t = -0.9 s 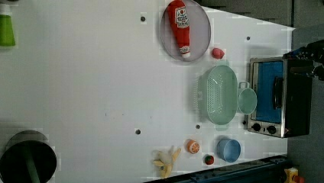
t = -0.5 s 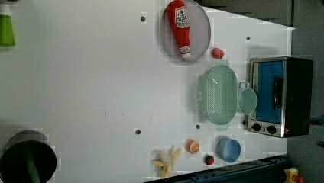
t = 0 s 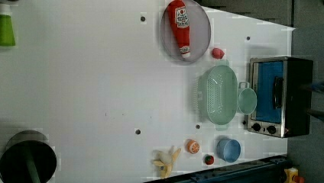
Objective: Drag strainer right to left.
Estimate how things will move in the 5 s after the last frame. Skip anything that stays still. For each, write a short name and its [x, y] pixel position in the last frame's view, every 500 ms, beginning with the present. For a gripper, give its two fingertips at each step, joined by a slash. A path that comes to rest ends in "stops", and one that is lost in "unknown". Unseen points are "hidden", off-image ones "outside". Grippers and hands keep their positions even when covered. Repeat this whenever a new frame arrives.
green oval strainer: [218, 95] [218, 95] [217, 95] [214, 95] [210, 95] [201, 94] [185, 98] [167, 98] [154, 97] [144, 96] [134, 96]
black robot gripper: [300, 87]/[304, 110] [213, 101]/[221, 120] [208, 91]/[212, 111] [204, 87]/[205, 109] [199, 87]/[201, 109] [189, 84]/[191, 105] [168, 87]/[170, 110] [149, 87]/[150, 112] [134, 85]/[135, 110] [124, 83]/[124, 109] [120, 85]/[123, 110]

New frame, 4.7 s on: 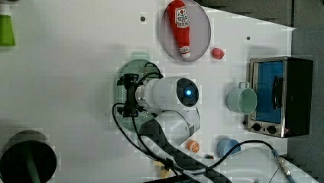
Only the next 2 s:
green oval strainer: [139, 96] [130, 97] [122, 97] stops
black robot gripper: [118, 83]/[118, 109] [122, 86]/[127, 111] [126, 89]/[136, 114] [276, 54]/[281, 86] outside

